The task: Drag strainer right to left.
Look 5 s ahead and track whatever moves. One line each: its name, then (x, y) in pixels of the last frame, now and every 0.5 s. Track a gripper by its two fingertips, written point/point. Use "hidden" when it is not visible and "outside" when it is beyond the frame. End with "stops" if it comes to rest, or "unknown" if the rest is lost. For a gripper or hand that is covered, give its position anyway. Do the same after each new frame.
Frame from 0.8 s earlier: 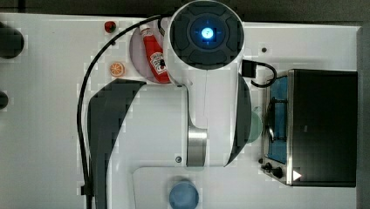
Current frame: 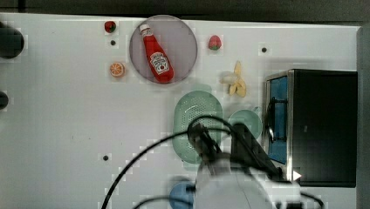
green oval strainer: (198, 127) (198, 127) (198, 127) (196, 126) (191, 123) (177, 122) (161, 123) (148, 123) (132, 122) (114, 121) (95, 119)
gripper: (227, 168)/(202, 134) (205, 155)/(192, 129) (191, 138)/(185, 113) (182, 133)/(178, 111) (177, 137)/(175, 115) (163, 135)/(160, 113) (149, 139)/(147, 116) (129, 134)/(128, 111) (114, 132)/(114, 109) (98, 132)/(99, 109) (81, 130)/(82, 107)

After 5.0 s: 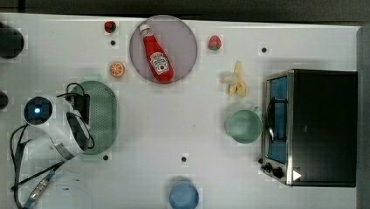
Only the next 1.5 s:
green oval strainer: (92, 118) (83, 118) (79, 117) (78, 117)
gripper: (80, 129)/(81, 106) (76, 131)/(78, 108) (62, 127)/(64, 103) (71, 140)/(71, 116)

